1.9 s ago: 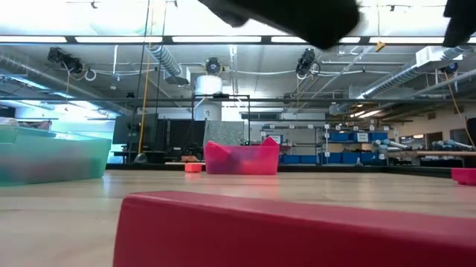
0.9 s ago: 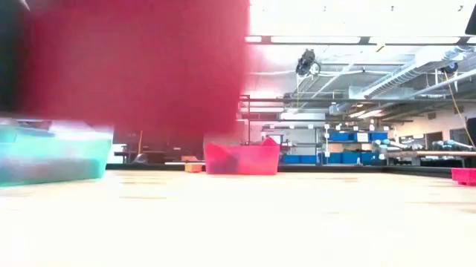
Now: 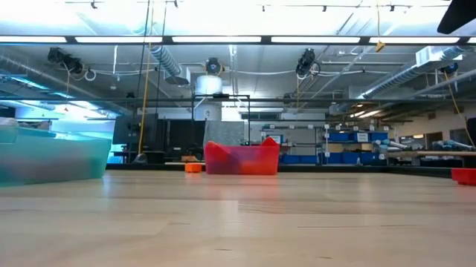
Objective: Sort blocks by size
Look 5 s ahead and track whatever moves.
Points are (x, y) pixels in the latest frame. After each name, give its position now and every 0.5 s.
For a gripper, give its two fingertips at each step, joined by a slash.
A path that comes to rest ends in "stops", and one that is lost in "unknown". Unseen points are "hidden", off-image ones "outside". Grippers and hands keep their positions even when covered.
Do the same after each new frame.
robot's left gripper: outside outside (29, 40)/(25, 32) (147, 87)/(154, 83) (184, 87)/(191, 87) (188, 102)/(200, 102) (188, 111)/(199, 113) (184, 153)/(186, 154) (196, 161)/(201, 162) (191, 167)/(196, 170) (189, 168)/(191, 169)
robot's right gripper: (446, 3)/(444, 34) (446, 1)/(444, 33) outside/(434, 29) (401, 8)/(409, 36) (361, 32)/(377, 51) (338, 48)/(358, 63) (330, 53)/(350, 67) (327, 53)/(348, 67) (322, 53)/(343, 67) (321, 52)/(342, 66) (319, 50)/(340, 65)

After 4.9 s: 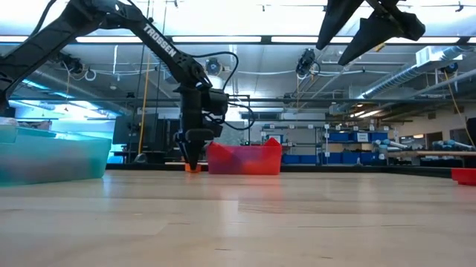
small orange block: (193, 168) (188, 142) (128, 102) (99, 103) (77, 114) (68, 118) hidden hidden hidden hidden hidden
robot's left gripper: (190, 168)/(193, 169) (185, 145)/(189, 145) (132, 100)/(142, 96) (66, 115)/(78, 114) (55, 121)/(67, 120) (65, 121)/(75, 120) (57, 122)/(73, 119) (63, 122)/(82, 118) (71, 121)/(90, 116) (78, 121)/(97, 114) (93, 119)/(113, 109)
robot's right gripper: (320, 51)/(341, 66) (325, 42)/(344, 59) (361, 11)/(371, 36) (365, 9)/(371, 34) (364, 9)/(371, 34) (364, 9)/(370, 34) (365, 11)/(371, 35) (352, 46)/(357, 63) (395, 128)/(389, 125) (475, 169)/(443, 161) outside

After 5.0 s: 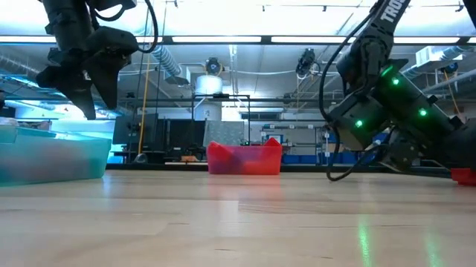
small red block: (466, 177) (440, 153) (395, 90) (352, 18) hidden hidden hidden hidden hidden hidden hidden
robot's left gripper: (93, 119)/(113, 109) (94, 118)/(114, 107) (121, 107)/(137, 89) (230, 28)/outside outside outside outside outside outside outside outside
robot's right gripper: outside outside/(471, 180) (383, 98)/(383, 108) outside/(327, 7) outside outside outside outside stops

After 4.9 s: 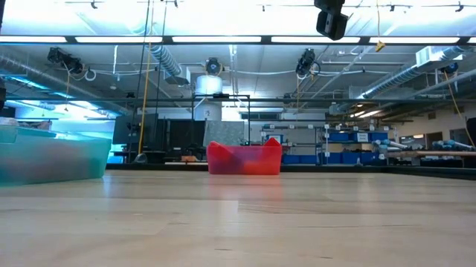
small red block: hidden hidden (253, 15) (174, 50) (74, 89) (33, 117) hidden hidden hidden hidden hidden
robot's left gripper: outside outside outside (189, 56)/(194, 48) (63, 92)/(70, 88) (30, 122)/(45, 119) (28, 123)/(52, 117) (60, 109)/(81, 100) (77, 106)/(98, 97) (95, 99)/(111, 87) (120, 84)/(134, 65)
robot's right gripper: outside outside (306, 9)/(311, 48) (348, 5)/(350, 45) outside/(386, 27) outside/(416, 10) outside outside/(427, 23) outside outside outside

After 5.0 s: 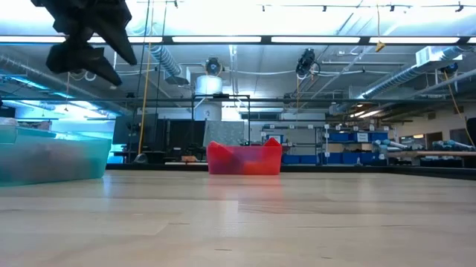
robot's left gripper: (120, 84)/(134, 65) (134, 72)/(148, 48) (140, 67)/(153, 42) (146, 62)/(157, 36) (181, 59)/(188, 34) outside outside outside outside outside outside
robot's right gripper: outside outside outside outside outside/(409, 3) outside outside outside outside outside outside

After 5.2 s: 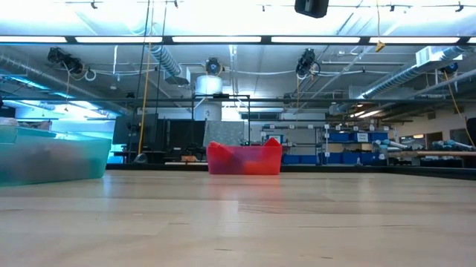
blue block: hidden hidden hidden (250, 1) (216, 33) (89, 77) (34, 109) (21, 119) hidden hidden hidden
robot's left gripper: outside outside outside outside (225, 35)/(229, 23) (81, 83)/(85, 78) (33, 115)/(41, 113) (25, 124)/(35, 122) (28, 124)/(43, 121) (54, 114)/(66, 107) (95, 77)/(103, 63)
robot's right gripper: outside outside outside outside (301, 41)/(309, 63) (351, 28)/(356, 52) outside/(393, 19) outside/(398, 12) outside/(378, 4) (429, 31)/(449, 58) outside

